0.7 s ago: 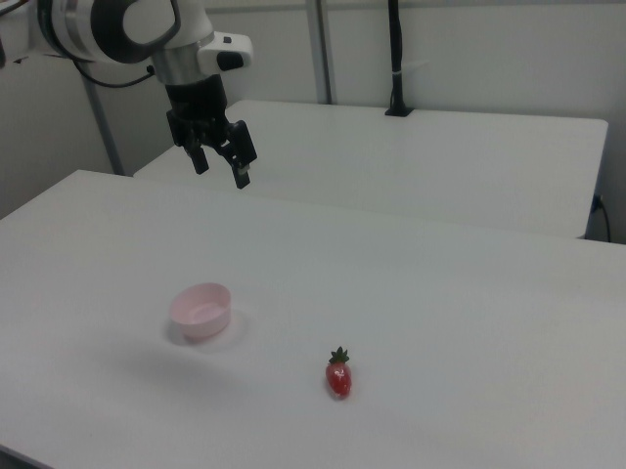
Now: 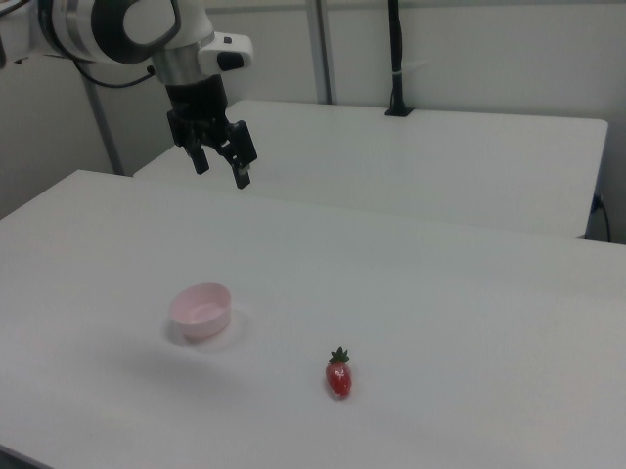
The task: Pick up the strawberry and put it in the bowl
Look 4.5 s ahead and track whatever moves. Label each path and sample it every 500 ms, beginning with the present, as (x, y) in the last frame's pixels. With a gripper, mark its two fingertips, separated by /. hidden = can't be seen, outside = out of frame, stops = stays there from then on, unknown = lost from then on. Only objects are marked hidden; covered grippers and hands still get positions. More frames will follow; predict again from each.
red strawberry: (338, 375) (338, 375) (338, 375) (338, 375) (336, 373) (263, 310) (217, 278) (215, 298) (214, 311) (214, 311)
gripper: (244, 185)/(207, 173) (281, 219)/(230, 217) (348, 321)/(296, 321) (367, 376)/(318, 375) (355, 381)/(332, 381) (306, 327)/(285, 326) (210, 280)/(194, 277) (218, 298)/(198, 294) (227, 250)/(194, 244) (217, 189)/(186, 176)

